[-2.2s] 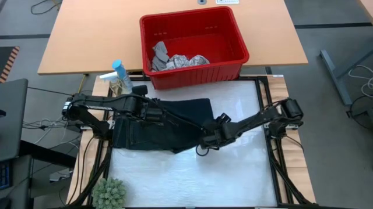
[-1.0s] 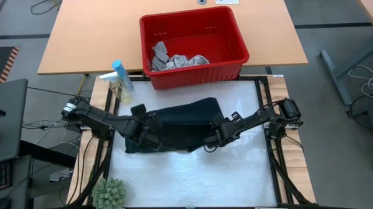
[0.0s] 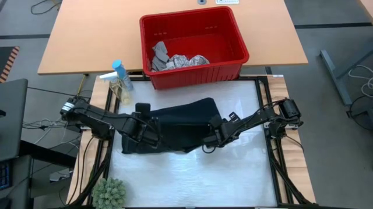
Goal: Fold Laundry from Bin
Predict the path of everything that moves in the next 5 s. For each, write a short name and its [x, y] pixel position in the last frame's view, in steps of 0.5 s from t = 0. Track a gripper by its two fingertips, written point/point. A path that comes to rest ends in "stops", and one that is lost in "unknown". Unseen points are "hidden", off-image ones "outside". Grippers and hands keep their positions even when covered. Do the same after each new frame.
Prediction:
robot's left gripper: [145, 120]/[145, 120] [135, 145]/[135, 145] [144, 139]/[144, 139] [141, 133]/[141, 133] [139, 129]/[139, 130] [139, 129]/[139, 129] [131, 128]/[131, 128] [133, 135]/[133, 136] [124, 133]/[125, 138] [122, 123]/[127, 125] [128, 133]/[132, 133]
robot's right gripper: [223, 122]/[223, 121] [216, 125]/[217, 124] [225, 126]/[225, 125] [217, 137]/[219, 131] [211, 132]/[213, 121] [198, 129]/[198, 124] [199, 135]/[199, 134] [202, 134]/[202, 133] stops

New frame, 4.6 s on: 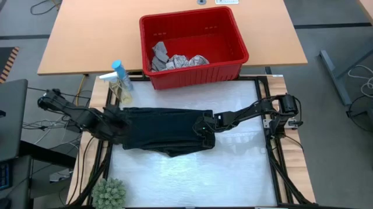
dark shorts: [166, 130] [166, 130] [168, 130] [170, 131] [170, 131] [180, 122] [190, 114] [194, 111] stops
robot's left gripper: [124, 122]/[129, 123] [125, 133]/[130, 133] [126, 138]/[132, 138] [146, 138]/[150, 138] [126, 133]/[132, 134] [135, 136]/[140, 137] [138, 131]/[143, 132] [152, 123]/[157, 124] [149, 114]/[153, 115] [138, 113]/[143, 114] [145, 115]/[149, 115]
robot's right gripper: [203, 134]/[203, 133] [202, 134]/[202, 133] [203, 134]/[203, 133] [207, 132]/[207, 132] [207, 132]/[207, 132] [209, 125]/[210, 124] [230, 113]/[230, 113] [216, 110]/[217, 109] [186, 128]/[186, 123] [168, 139]/[165, 129] [168, 136]/[166, 127]

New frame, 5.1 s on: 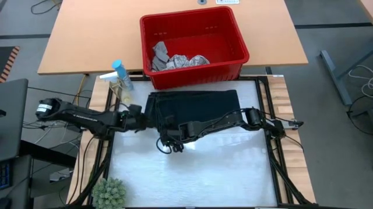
dark shorts: [194, 111] [194, 111] [197, 111] [198, 111] [199, 111] [199, 112] [199, 114] [200, 115] stops
robot's left gripper: [146, 114]/[149, 115] [147, 114]/[147, 114] [152, 118]/[152, 118] [154, 119]/[154, 119] [155, 119]/[155, 119] [154, 119]/[154, 119] [155, 119]/[155, 119] [155, 119]/[155, 119] [155, 121]/[155, 121] [161, 125]/[161, 125] [160, 126]/[160, 126]
robot's right gripper: [168, 136]/[166, 127] [168, 136]/[165, 127] [169, 131]/[167, 122] [172, 130]/[169, 123] [170, 128]/[170, 127] [169, 127]/[169, 126] [170, 131]/[169, 128] [170, 131]/[169, 127] [165, 117]/[165, 116] [164, 114]/[164, 113] [166, 125]/[166, 125]

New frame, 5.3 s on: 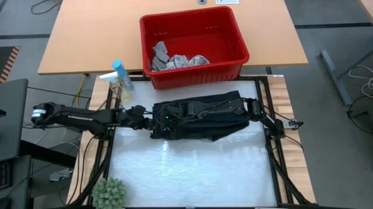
robot's left gripper: [155, 123]/[155, 123] [158, 131]/[158, 131] [161, 133]/[161, 133] [164, 135]/[164, 135] [164, 135]/[164, 135] [164, 133]/[164, 133] [157, 128]/[157, 128] [157, 119]/[157, 119] [164, 118]/[164, 118] [173, 112]/[173, 112] [190, 107]/[190, 107]
robot's right gripper: [167, 125]/[167, 124] [169, 123]/[169, 122] [170, 121]/[170, 120] [165, 98]/[165, 98] [164, 119]/[164, 119] [167, 128]/[167, 126] [171, 133]/[169, 126] [179, 122]/[178, 114] [201, 96]/[204, 89] [212, 80]/[215, 73] [241, 68]/[241, 59]

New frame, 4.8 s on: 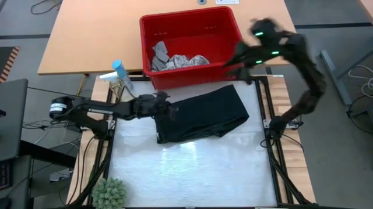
dark shorts: [200, 116] [200, 116] [200, 116] [200, 116] [199, 115] [196, 114] [190, 113] stops
robot's left gripper: [183, 106]/[183, 106] [193, 112]/[193, 112] [184, 126]/[184, 126] [178, 124]/[178, 124] [177, 129]/[177, 129] [168, 122]/[168, 122] [173, 108]/[173, 108] [187, 117]/[187, 117] [185, 127]/[185, 127] stops
robot's right gripper: [223, 76]/[222, 67] [242, 75]/[241, 68] [243, 86]/[248, 84] [235, 96]/[241, 93] [235, 104]/[241, 100] [233, 107]/[239, 104] [226, 105]/[231, 102] [228, 116]/[230, 113] [233, 122]/[236, 121] [226, 110]/[228, 108] [215, 116]/[216, 115]

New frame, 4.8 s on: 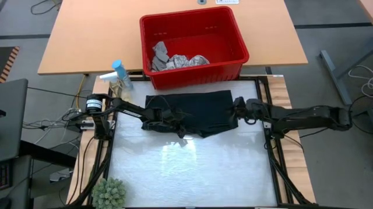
robot's left gripper: [185, 126]/[185, 126] [185, 126]/[185, 126] [184, 120]/[184, 120] [187, 93]/[187, 93] [189, 102]/[189, 102] [188, 105]/[188, 105] [191, 105]/[191, 105] [192, 105]/[192, 105] [192, 105]/[192, 105] [201, 97]/[201, 97] [204, 109]/[204, 109]
robot's right gripper: [220, 111]/[221, 109] [212, 126]/[212, 125] [212, 129]/[212, 129] [211, 130]/[211, 129] [211, 129]/[211, 129] [222, 114]/[222, 114] [233, 114]/[239, 113] [227, 116]/[234, 115] [230, 118]/[231, 118] [235, 118]/[235, 118] [235, 117]/[236, 117]

